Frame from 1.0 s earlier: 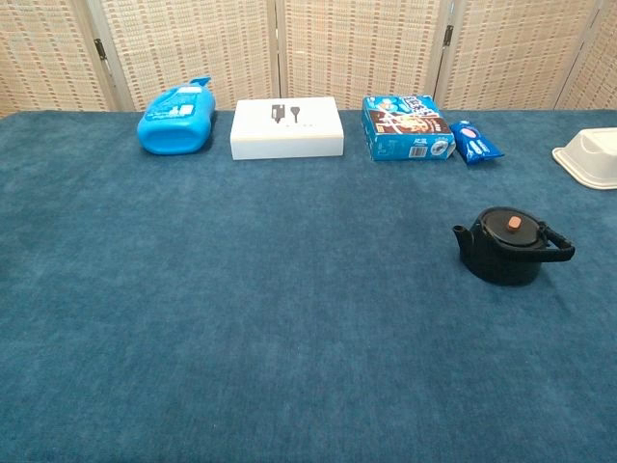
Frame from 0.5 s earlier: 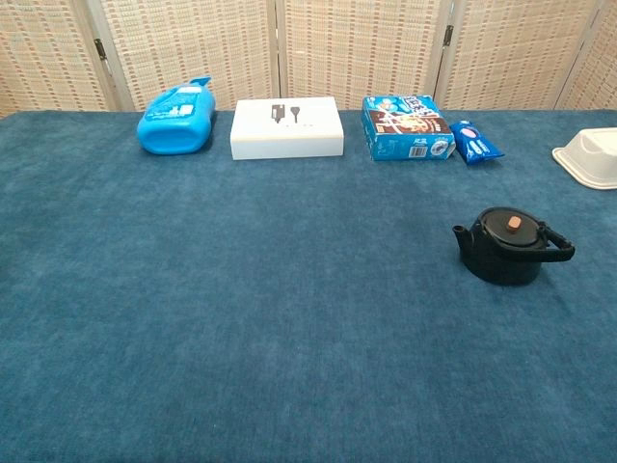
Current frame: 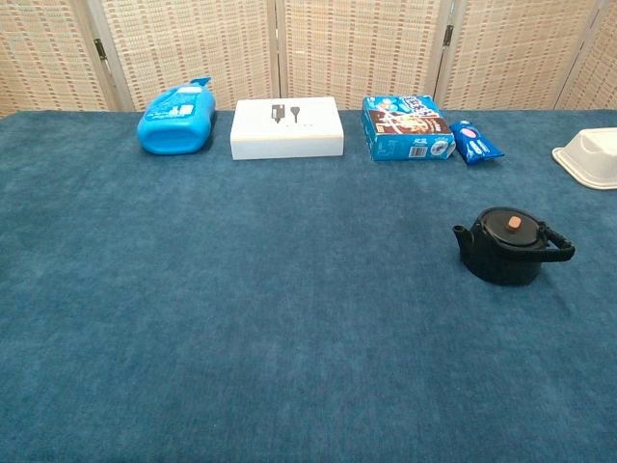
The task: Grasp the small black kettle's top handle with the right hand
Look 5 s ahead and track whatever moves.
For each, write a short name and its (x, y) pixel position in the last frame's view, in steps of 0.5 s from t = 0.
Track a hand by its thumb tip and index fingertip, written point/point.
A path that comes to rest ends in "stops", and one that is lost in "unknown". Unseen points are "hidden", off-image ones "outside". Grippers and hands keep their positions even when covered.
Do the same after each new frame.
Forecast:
small black kettle: (507, 246) (507, 246) (507, 246) (494, 230) (488, 221) stops
right robot hand: outside (600, 293)/(535, 203) (573, 263)/(506, 163) (557, 236)/(498, 144) (561, 223)/(508, 140) (582, 251)/(527, 181) (556, 262)/(519, 213) (550, 269)/(524, 225) (550, 278)/(528, 236) (551, 291)/(531, 251) (548, 295)/(547, 259)

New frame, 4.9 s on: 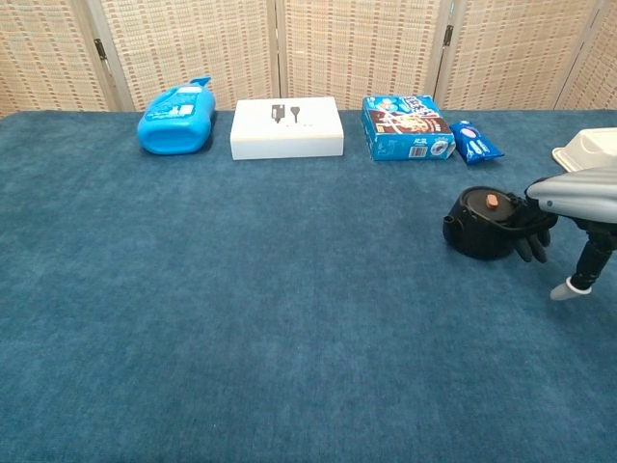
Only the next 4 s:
small black kettle: (488, 223) (488, 226) (496, 235) (514, 244) (535, 253) (551, 257) (558, 256) (558, 247) (545, 234)
right robot hand: (552, 296)/(543, 260) (534, 292)/(558, 254) (525, 268)/(555, 220) (532, 252)/(567, 197) (548, 254)/(589, 195) (548, 255)/(608, 198) (544, 246)/(614, 197) (534, 204)/(606, 191) (522, 197)/(588, 184)

